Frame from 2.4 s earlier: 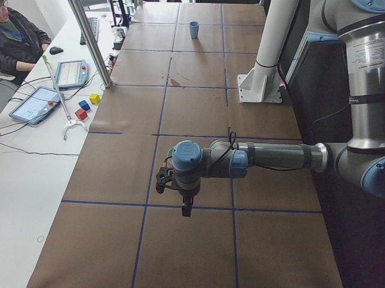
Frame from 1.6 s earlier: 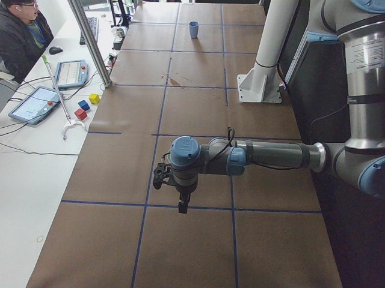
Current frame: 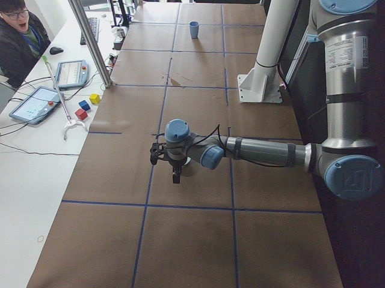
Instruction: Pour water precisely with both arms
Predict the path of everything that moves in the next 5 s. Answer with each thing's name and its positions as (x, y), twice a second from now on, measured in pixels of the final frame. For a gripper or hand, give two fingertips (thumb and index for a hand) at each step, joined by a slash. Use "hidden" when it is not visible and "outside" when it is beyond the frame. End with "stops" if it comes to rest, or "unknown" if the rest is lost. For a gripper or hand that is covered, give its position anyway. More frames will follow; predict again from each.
green bowl: (179, 158) (179, 158) (179, 158) (178, 155) (175, 148) (175, 135) (178, 115) (181, 94) (183, 81) stops
hand on the left: outside outside (24, 78)/(20, 83) outside outside outside outside outside (44, 53)/(46, 50) (45, 51)/(48, 48) (47, 48)/(51, 46)
robot's left gripper: (179, 178)/(180, 160) (176, 178)/(176, 161) (176, 176)/(176, 160) (178, 172)/(178, 159) (177, 162)/(177, 161) (171, 141)/(171, 141) (174, 108)/(174, 108) (184, 91)/(184, 91) (184, 87)/(184, 87) (184, 90)/(183, 86) (180, 92)/(180, 81)

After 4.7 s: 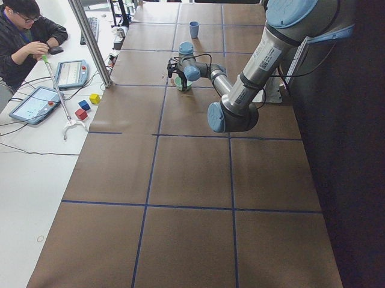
hand on the left: (45, 50)/(49, 47) (46, 47)/(50, 45) (44, 45)/(47, 42) (42, 43)/(44, 39) (32, 24)/(29, 20) (24, 13)/(18, 8) (19, 14)/(13, 8) (16, 16)/(10, 9) (15, 17)/(8, 9) (14, 17)/(7, 9) (17, 21)/(13, 14)
robot's left gripper: (183, 92)/(183, 84) (179, 95)/(179, 84) (167, 119)/(172, 107) (158, 170)/(165, 153) (170, 199)/(175, 179) (172, 200)/(177, 179) stops
robot's right gripper: (195, 2)/outside (194, 2)/outside (193, 1)/outside (193, 3)/outside (193, 5)/(192, 1) (194, 12)/(194, 7) (197, 17)/(197, 11) (199, 22)/(200, 16) (201, 26)/(202, 19) (202, 30)/(203, 23) (199, 34)/(201, 27)

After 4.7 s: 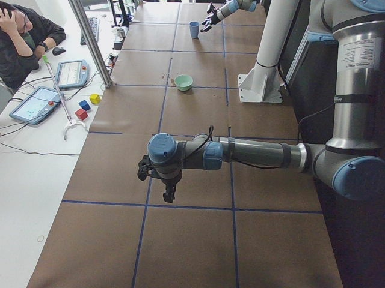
blue cup: (194, 30) (194, 30) (194, 30) (194, 30) (194, 30) (194, 30) (193, 29) (192, 28) (190, 28) (188, 30) (185, 33)
hand on the left: (13, 17)/(7, 9) (20, 23)/(16, 17) (27, 30)/(25, 26) (32, 38)/(33, 36) (36, 47)/(39, 49) (40, 55)/(45, 61) (42, 55)/(48, 62) stops
robot's right gripper: (201, 31)/(202, 24) (198, 35)/(200, 28) (197, 36)/(198, 28) (196, 35)/(198, 28) (195, 35)/(197, 28) (192, 35)/(194, 27) (190, 33)/(192, 26) (189, 34)/(190, 27) (188, 32)/(189, 25) (186, 34)/(186, 26) (182, 41)/(181, 31)

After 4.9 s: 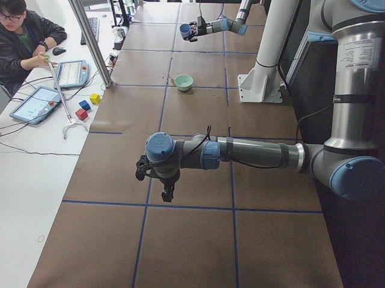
blue cup: (186, 31) (181, 39) (177, 47) (177, 52) (180, 54) (182, 56) (182, 57) (182, 58) (181, 58) (181, 57) (178, 48)
robot's left gripper: (171, 198)/(176, 176) (172, 198)/(176, 176) (172, 197)/(175, 176) (170, 194)/(174, 173) (169, 192)/(172, 171) (170, 190)/(172, 169) (171, 190)/(173, 169) (170, 190)/(173, 169) (170, 190)/(172, 169) (169, 189)/(172, 168) (168, 187)/(171, 165)
robot's right gripper: (183, 39)/(183, 30) (177, 47)/(176, 37) (174, 56)/(173, 45) (175, 61)/(173, 50) (180, 62)/(178, 51) (181, 62)/(179, 51) (180, 63)/(178, 52) (180, 63)/(177, 52) (179, 63)/(177, 52) (179, 65)/(177, 54) (176, 59)/(174, 49)

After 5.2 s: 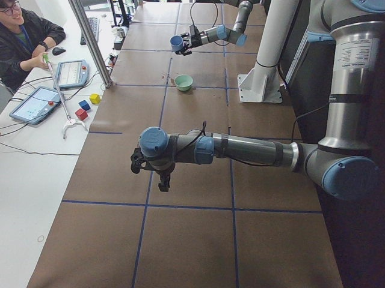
blue cup: (177, 44) (179, 32) (183, 26) (186, 25) (188, 24) (191, 26) (194, 30) (194, 31) stops
hand on the left: (44, 54)/(48, 60) (44, 54)/(48, 60) (43, 53)/(48, 59) (42, 50)/(45, 56) (41, 46)/(42, 53) (41, 46)/(42, 52) (42, 46)/(42, 52) (42, 46)/(42, 52) (39, 51)/(39, 57) (31, 65)/(30, 70) (23, 78)/(22, 84)
hand on the right: (34, 52)/(35, 58) (34, 52)/(35, 58) (34, 52)/(35, 58) (36, 50)/(38, 56) (39, 48)/(40, 53) (40, 48)/(41, 53) (40, 48)/(42, 53) (40, 48)/(42, 53) (40, 49)/(41, 54) (37, 51)/(38, 57) (35, 54)/(36, 60)
robot's right gripper: (176, 54)/(174, 44) (177, 41)/(176, 33) (182, 33)/(181, 27) (185, 31)/(185, 25) (187, 29)/(187, 23) (189, 32)/(189, 26) (192, 34)/(191, 29) stops

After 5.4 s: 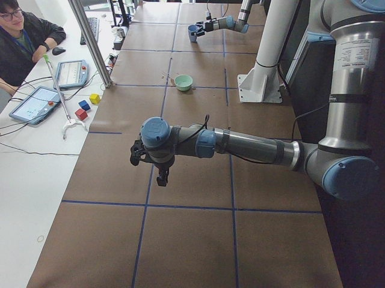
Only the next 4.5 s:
hand on the left: (17, 89)/(15, 94) outside outside outside outside outside outside outside (13, 93)/(10, 100) outside
hand on the right: (34, 56)/(34, 62) (33, 56)/(34, 63) (33, 57)/(34, 64) (33, 57)/(34, 64) (33, 57)/(34, 64) (33, 57)/(33, 64) (33, 56)/(34, 63) (34, 56)/(35, 62) (33, 55)/(35, 62) (22, 32)/(18, 37)
robot's left gripper: (166, 182)/(170, 161) (166, 182)/(170, 161) (166, 182)/(170, 161) (166, 181)/(170, 160) (166, 180)/(170, 159) (165, 178)/(169, 157) (163, 171)/(168, 150) (163, 153)/(167, 135) (163, 122)/(168, 109) (178, 100)/(179, 88)
robot's right gripper: (191, 34)/(191, 27) (192, 32)/(191, 25) (193, 28)/(192, 22) (189, 25)/(188, 19) (177, 18)/(177, 13) (174, 10)/(173, 4) (181, 7)/(179, 1) (190, 2)/outside outside outside

